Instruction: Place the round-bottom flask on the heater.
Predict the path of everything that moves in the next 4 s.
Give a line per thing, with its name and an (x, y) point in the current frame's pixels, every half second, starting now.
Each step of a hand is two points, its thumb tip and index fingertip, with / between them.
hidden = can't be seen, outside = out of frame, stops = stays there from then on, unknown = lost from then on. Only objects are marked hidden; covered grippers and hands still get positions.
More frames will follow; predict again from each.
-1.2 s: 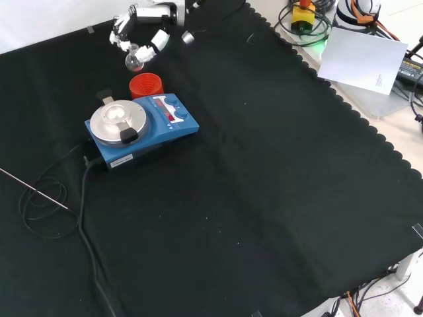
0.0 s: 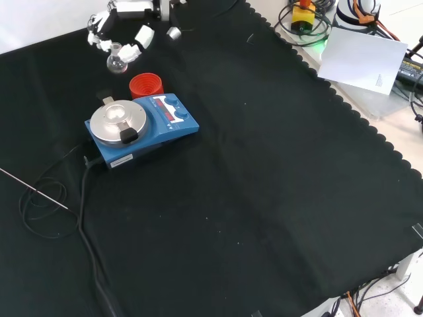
round-bottom glass flask: (117, 60) (106, 76) (106, 93) (110, 100) (110, 102) (111, 105) (112, 107) stops
robot hand: (122, 56)/(111, 46) (110, 71)/(99, 62) (110, 89)/(98, 81) (112, 95)/(101, 87) (112, 98)/(101, 90) (112, 101)/(100, 93) (112, 102)/(102, 95) stops

